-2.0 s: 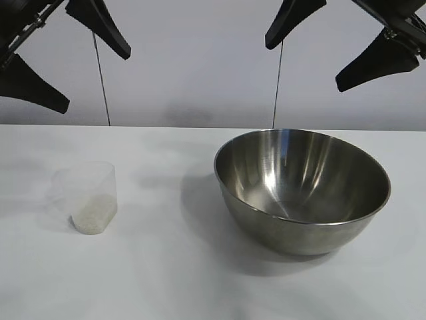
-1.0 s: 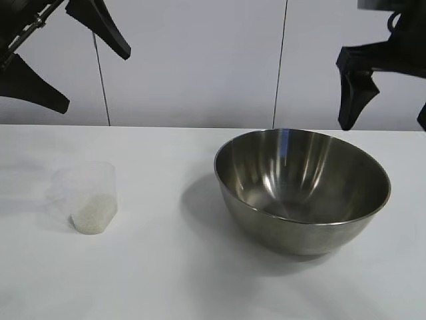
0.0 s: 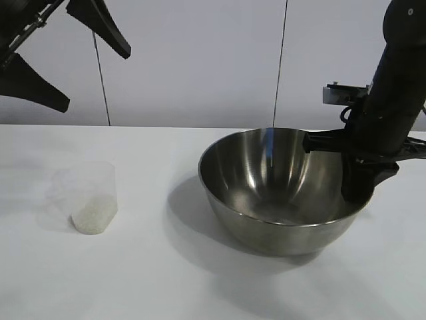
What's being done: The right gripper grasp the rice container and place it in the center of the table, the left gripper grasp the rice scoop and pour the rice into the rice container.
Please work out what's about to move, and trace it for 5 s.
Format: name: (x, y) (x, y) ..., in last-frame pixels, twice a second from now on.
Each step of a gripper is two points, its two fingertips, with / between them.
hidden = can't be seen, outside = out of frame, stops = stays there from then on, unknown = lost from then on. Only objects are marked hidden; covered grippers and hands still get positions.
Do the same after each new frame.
stainless steel bowl: (286, 191) (262, 185) (235, 178) (206, 186) (206, 196) (208, 199) stops
robot's right gripper: (354, 205)/(357, 205) (335, 189)/(336, 189) (305, 181)/(305, 182) (279, 186)/(279, 186) (278, 193)/(279, 193) (282, 195)/(283, 195) (274, 194)/(298, 201) (273, 113)/(313, 124) (333, 101)/(378, 106) (352, 100)/(397, 105) (332, 93)/(375, 103)

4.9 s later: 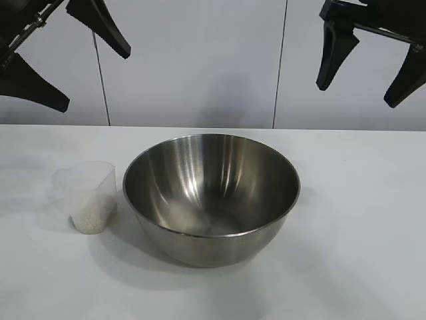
robot's left gripper: (75, 106)/(115, 73) (75, 106)/(115, 73) (76, 100)/(115, 68) (58, 106)/(98, 80) (56, 84)/(95, 62) outside outside (26, 28)/(67, 26) outside/(5, 106) outside outside/(5, 251)
robot's right gripper: (335, 94)/(378, 104) (331, 91)/(374, 102) (327, 89)/(370, 101) stops

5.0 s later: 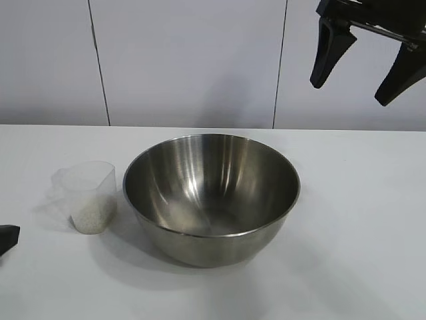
robot's left gripper: outside/(3, 248) outside/(22, 229) outside/(35, 206) (4, 196)/(44, 212) (12, 230)/(50, 246) (19, 222)/(56, 237) (22, 212)/(60, 226) (24, 200)/(62, 212) (26, 202)/(65, 210) (28, 189)/(67, 197) (51, 188)/(59, 190)

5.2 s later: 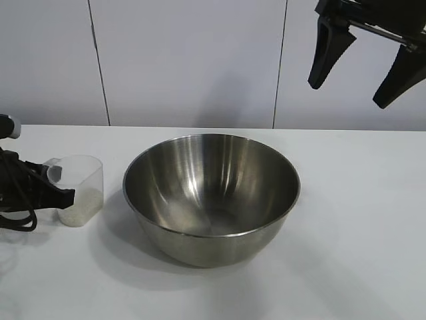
clear plastic rice scoop: (77, 189) (86, 139) (124, 110) (167, 117) (170, 138) (177, 130) (185, 134) (193, 139) (208, 134) (219, 95) (140, 39)
robot's left gripper: (63, 184)/(64, 184) (69, 128)/(70, 128) (128, 88)/(128, 89) (180, 91)/(180, 91) (203, 116)/(203, 117) (218, 108)/(217, 108) (239, 120)/(239, 120) (240, 123)/(240, 123) (241, 123)/(241, 123) (252, 63)/(252, 63) (130, 25)/(131, 25)

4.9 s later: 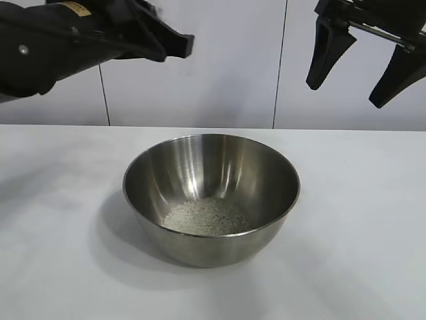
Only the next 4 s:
clear plastic rice scoop: (160, 27) (80, 82) (82, 170) (83, 195) (99, 195) stops
robot's left gripper: (160, 19)/(160, 19) (56, 74)/(57, 74) (63, 160)/(64, 160) (65, 196)/(65, 196) (48, 196)/(78, 202) (21, 220)/(61, 231) (3, 151)/(47, 153) (26, 52)/(72, 47) (81, 81)/(126, 71)
robot's right gripper: (324, 92)/(364, 104) (324, 92)/(364, 103) (323, 92)/(363, 103) (323, 92)/(363, 102) (323, 92)/(363, 102) (323, 92)/(363, 102) (323, 92)/(363, 103) (320, 91)/(360, 103) (315, 88)/(354, 101)

